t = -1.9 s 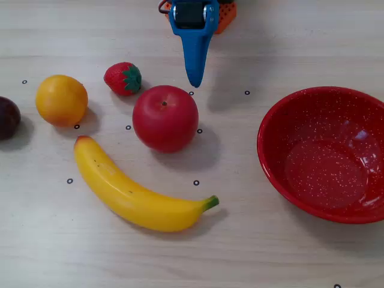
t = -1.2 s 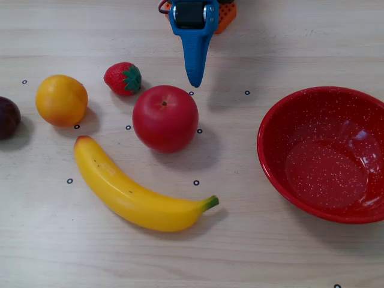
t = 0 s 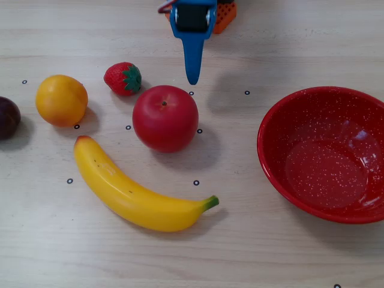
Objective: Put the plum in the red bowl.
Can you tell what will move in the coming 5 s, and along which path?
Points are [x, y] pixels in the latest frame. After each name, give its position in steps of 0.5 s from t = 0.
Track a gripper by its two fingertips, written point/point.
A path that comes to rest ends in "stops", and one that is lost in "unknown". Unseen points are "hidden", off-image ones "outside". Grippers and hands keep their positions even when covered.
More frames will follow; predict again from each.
dark purple plum: [1, 118] [1, 118] [1, 118] [1, 118] [1, 118] [1, 118] [1, 118] [1, 117] [1, 113] [1, 111] [4, 106]
blue robot gripper: [193, 83]/[194, 82] [137, 66]/[142, 61] [86, 59]/[91, 55] [0, 65]/[12, 67] [0, 99]/[5, 85] [0, 114]/[2, 88] [0, 121]/[3, 90] [0, 124]/[8, 95] [0, 122]/[5, 97] [0, 120]/[4, 96] [0, 115]/[7, 91]

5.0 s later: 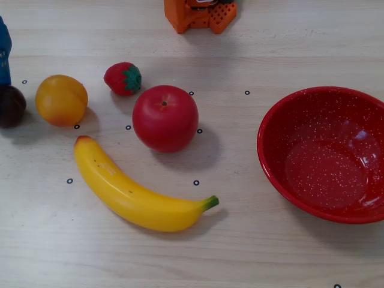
dark purple plum: [4, 106] [11, 78] [129, 28] hidden [332, 78] [319, 122] [329, 149] [339, 176] [347, 186] [335, 182] [318, 180]
blue robot gripper: [0, 115]/[7, 91] [2, 92]/[18, 62] outside outside [354, 99]/[311, 65] [327, 131]/[291, 95] [273, 89]/[253, 66] [220, 47]/[214, 38] [182, 21]/[184, 18] [176, 27]/[178, 25] [182, 65]/[183, 62]

